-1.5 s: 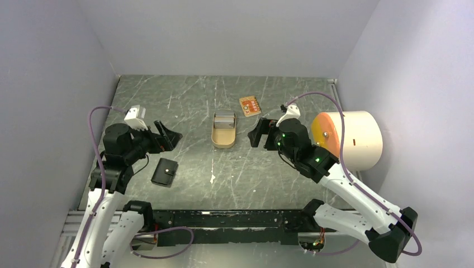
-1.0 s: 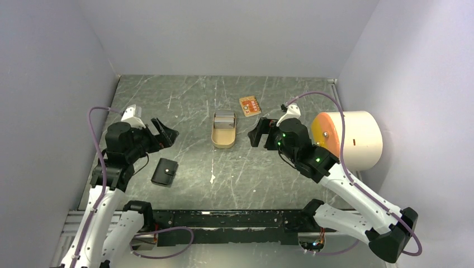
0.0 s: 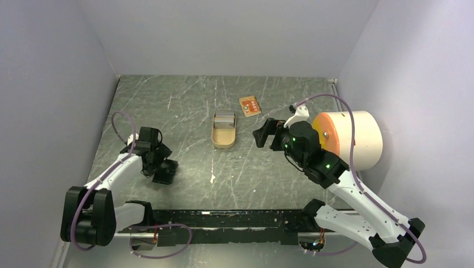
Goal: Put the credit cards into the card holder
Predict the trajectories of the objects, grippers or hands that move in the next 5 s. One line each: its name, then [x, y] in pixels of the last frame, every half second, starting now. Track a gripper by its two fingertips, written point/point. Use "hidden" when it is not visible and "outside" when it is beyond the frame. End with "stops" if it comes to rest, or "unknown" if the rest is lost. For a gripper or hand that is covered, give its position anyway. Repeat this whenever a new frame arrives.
black card holder with clear sleeves: [165, 172] [169, 172] [173, 173] [176, 173] [186, 173] [197, 172] [202, 170] [206, 167] stops
robot's left gripper: [155, 171]/[167, 155] [176, 160]/[189, 150] [193, 156]/[206, 148] [164, 171]/[179, 158] [166, 177]/[180, 168] [211, 179]/[223, 173] [197, 157]/[205, 154] [182, 171]/[191, 168] [215, 182]/[219, 180] [200, 159]/[205, 156] [175, 156]/[181, 151]
robot's right gripper: [254, 131]/[276, 132] [258, 135]/[280, 135] [258, 138]/[279, 137] [258, 138]/[279, 137] [258, 140]/[280, 139] [259, 140]/[280, 139] [254, 142]/[272, 143] [250, 144]/[267, 145] [244, 155]/[256, 156] [232, 164]/[240, 164] [209, 162]/[215, 162]

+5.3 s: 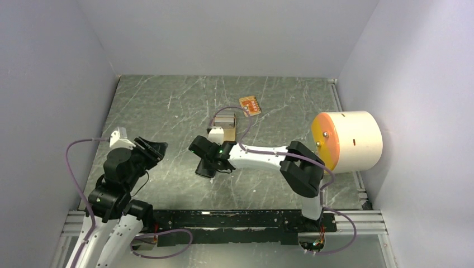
black card holder with clear sleeves: [207, 164] [207, 164] [210, 166] [210, 169] [211, 172] [213, 172] [214, 172] [214, 172] [213, 171] stops
robot's left gripper: [159, 148]/[166, 142] [155, 149]/[162, 143] [167, 152]/[174, 147] [189, 162]/[197, 158] [197, 169]/[205, 164] [198, 169]/[206, 164] [199, 169]/[206, 165] [201, 172]/[205, 170] [200, 170]/[206, 167] [202, 170]/[209, 166] [202, 168]/[209, 165]
robot's right gripper: [207, 164]/[213, 164] [212, 165]/[214, 164] [220, 169]/[221, 169] [215, 165]/[215, 165] [216, 165]/[217, 164] [213, 161]/[213, 161] [220, 163]/[221, 163] [233, 171]/[233, 171] [231, 168]/[231, 168] [226, 165]/[226, 165] [219, 163]/[219, 163]

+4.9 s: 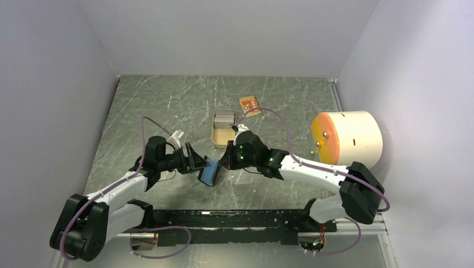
black card holder with clear sleeves: [210, 172] [210, 175] [213, 174] [216, 173] stops
robot's left gripper: [202, 168]/[210, 164] [202, 169]/[209, 166] [204, 171]/[209, 168] [206, 173]/[209, 172] [209, 172]/[209, 172] [210, 169]/[210, 169] [209, 172]/[209, 172] [207, 175]/[213, 173] [210, 174]/[210, 174] stops
robot's right gripper: [220, 163]/[220, 163] [220, 162]/[220, 162] [229, 166]/[229, 166] [230, 166]/[230, 166] [231, 167]/[236, 167] [218, 164]/[227, 165] [223, 169]/[229, 169] [230, 175]/[234, 175] [230, 172]/[239, 171] [217, 135]/[236, 126] [223, 127]/[234, 111]

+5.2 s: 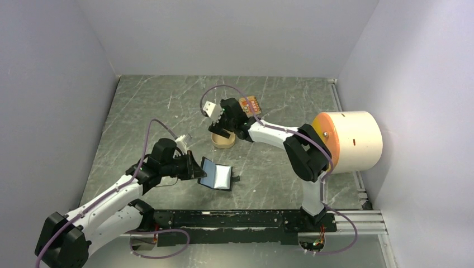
silver credit card: hidden hidden hidden hidden hidden hidden hidden hidden [227, 118] [223, 150] [224, 172]
robot's right gripper: [222, 128]/[230, 111] [224, 126]/[228, 112] [224, 122]/[227, 113] [223, 118]/[225, 114] [224, 117]/[225, 114] [224, 115]/[225, 112] [224, 114]/[224, 114] [224, 116]/[224, 116] [228, 120]/[228, 120] [223, 153]/[223, 153] [224, 169]/[224, 169]

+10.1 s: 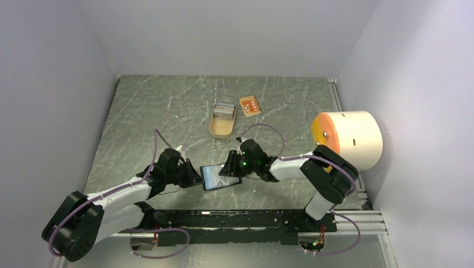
robot's left gripper: [204, 181]/[204, 181] [205, 180]/[205, 180] [207, 178]/[209, 177] [208, 176]/[208, 176] [210, 174]/[210, 174] [213, 174]/[213, 174] [210, 175]/[212, 175] [210, 176]/[214, 174] [213, 179]/[216, 178] [216, 178]/[216, 178] [217, 177]/[218, 177]
robot's right gripper: [219, 174]/[224, 174] [215, 174]/[219, 174] [217, 176]/[221, 177] [220, 174]/[224, 174] [223, 176]/[226, 176] [222, 176]/[224, 176] [221, 176]/[224, 176] [221, 177]/[223, 177] [220, 177]/[223, 177] [218, 174]/[227, 174] [217, 167]/[229, 166]

